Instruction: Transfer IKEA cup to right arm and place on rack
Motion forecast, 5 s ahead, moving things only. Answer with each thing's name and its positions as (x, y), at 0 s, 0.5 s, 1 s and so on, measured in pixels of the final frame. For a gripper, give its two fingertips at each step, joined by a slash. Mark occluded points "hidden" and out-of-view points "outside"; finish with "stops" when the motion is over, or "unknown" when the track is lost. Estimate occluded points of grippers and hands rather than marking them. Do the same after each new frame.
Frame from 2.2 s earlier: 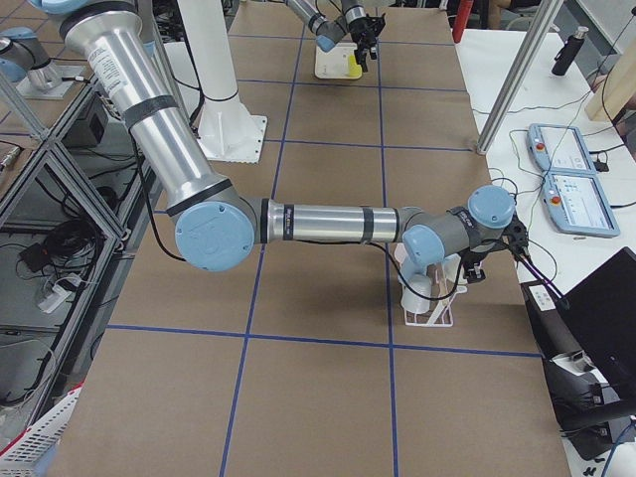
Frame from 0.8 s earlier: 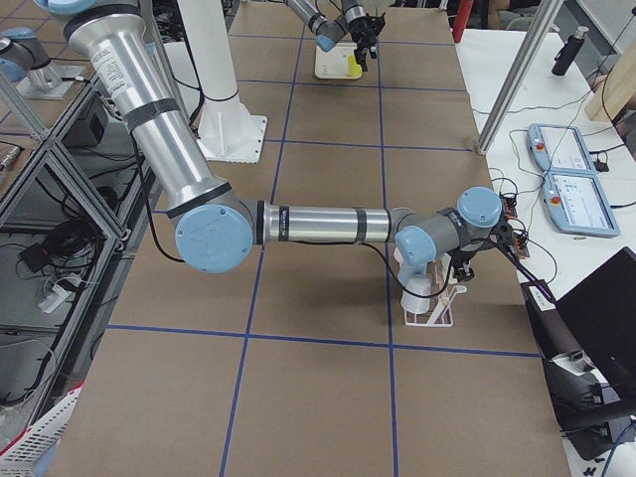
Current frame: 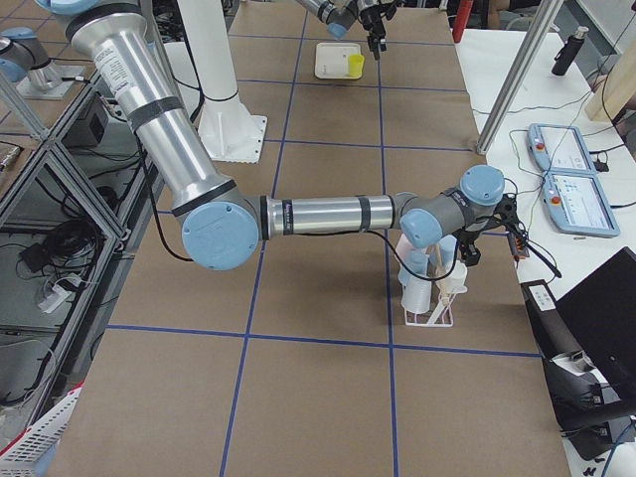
yellow cup: (355, 66) (355, 66) (355, 66) (355, 66) (355, 66) (355, 65) (358, 61) (361, 57) (360, 57) (359, 48) (359, 37)
robot's left gripper: (375, 61)/(380, 52) (386, 36)/(388, 35) (372, 41)/(372, 45) (359, 51)/(359, 55) (349, 57)/(349, 63) (347, 60)/(347, 65) (349, 61)/(349, 61) (356, 48)/(356, 48) (356, 57)/(356, 57) (350, 54)/(350, 54) (353, 46)/(353, 46)
robot's right gripper: (453, 230)/(464, 259) (453, 220)/(464, 250) (451, 217)/(463, 246) (449, 217)/(460, 246) (448, 215)/(459, 244) (446, 215)/(458, 244) (445, 214)/(456, 243) (441, 200)/(450, 228) (424, 150)/(427, 177) (407, 93)/(405, 121) (382, 50)/(377, 79)

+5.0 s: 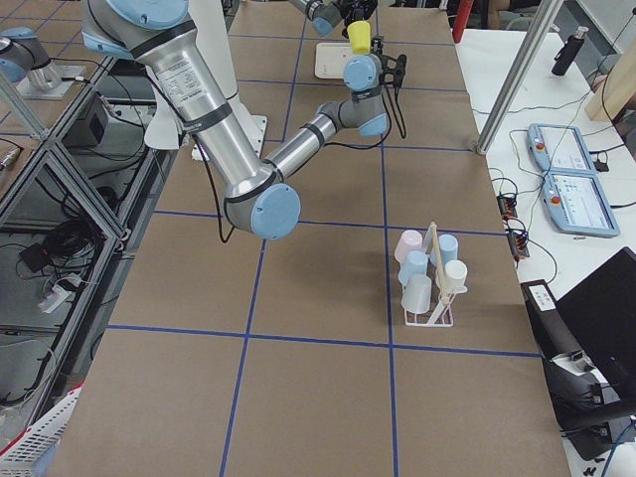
yellow cup: (359, 37) (354, 24) (350, 14) (348, 13) (347, 12) (346, 11) (346, 11) (347, 14) (349, 19) (364, 42) (401, 95)
robot's left gripper: (353, 46)/(353, 46) (349, 34)/(349, 33) (341, 30)/(341, 29) (337, 28)/(338, 28) (338, 26)/(338, 25) (338, 26)/(339, 26) (337, 26)/(338, 25) (334, 32)/(341, 19) (334, 37)/(348, 14) (344, 32)/(357, 8) (360, 44)/(368, 24)
robot's right gripper: (381, 49)/(376, 78) (360, 20)/(355, 49) (355, 10)/(351, 38) (354, 7)/(350, 35) (353, 6)/(348, 33) (351, 4)/(347, 31) (352, 7)/(348, 27) (351, 5)/(348, 25) (350, 7)/(347, 28) (367, 30)/(363, 51) (409, 80)/(408, 103)

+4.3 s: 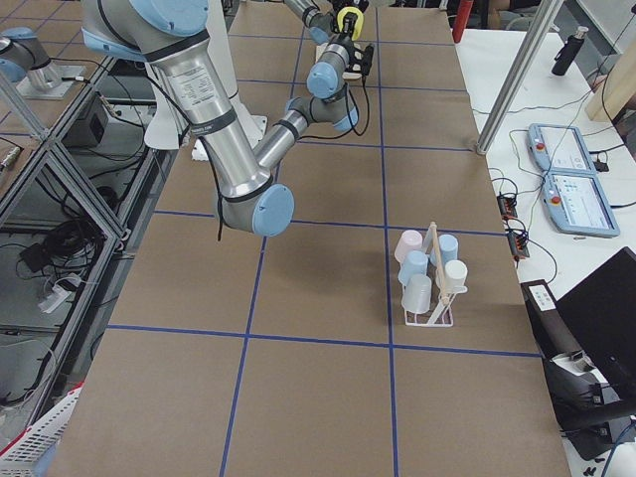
yellow cup: (350, 22) (387, 75) (425, 128) (456, 183) (463, 239) (469, 252) (475, 265) (475, 274) (470, 279) (467, 284) (464, 289)
robot's left gripper: (339, 34)/(353, 11) (353, 38)/(364, 16) (373, 44)/(379, 30) (395, 23)/(399, 20) outside/(402, 7) outside/(391, 9) stops
robot's right gripper: (356, 18)/(353, 39) (392, 61)/(390, 84) (437, 110)/(438, 134) (457, 169)/(463, 192) (466, 228)/(476, 250) (481, 249)/(492, 272) (482, 253)/(493, 276) (477, 258)/(487, 281) (476, 263)/(486, 285) (473, 268)/(483, 290) (471, 273)/(481, 295)

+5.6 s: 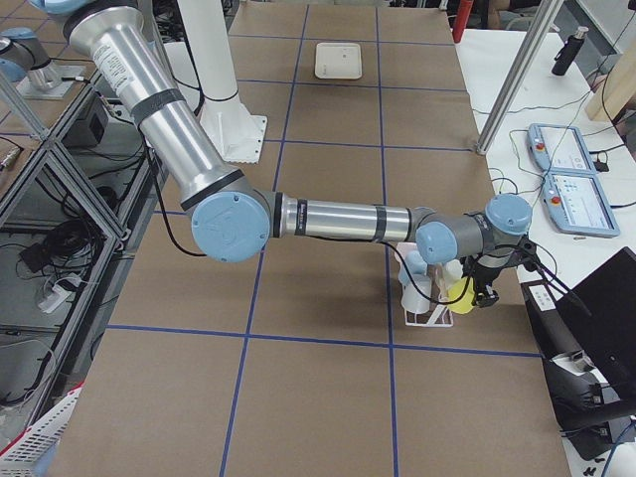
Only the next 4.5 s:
robot's left gripper: outside/(388, 8) outside/(389, 8) outside/(384, 11) outside/(380, 4) outside outside stops
robot's right gripper: (465, 280)/(475, 302) (463, 278)/(475, 306) (464, 266)/(479, 296) (455, 261)/(468, 294) (411, 266)/(423, 299) (391, 270)/(400, 304) (386, 270)/(393, 304) (386, 266)/(395, 299) stops

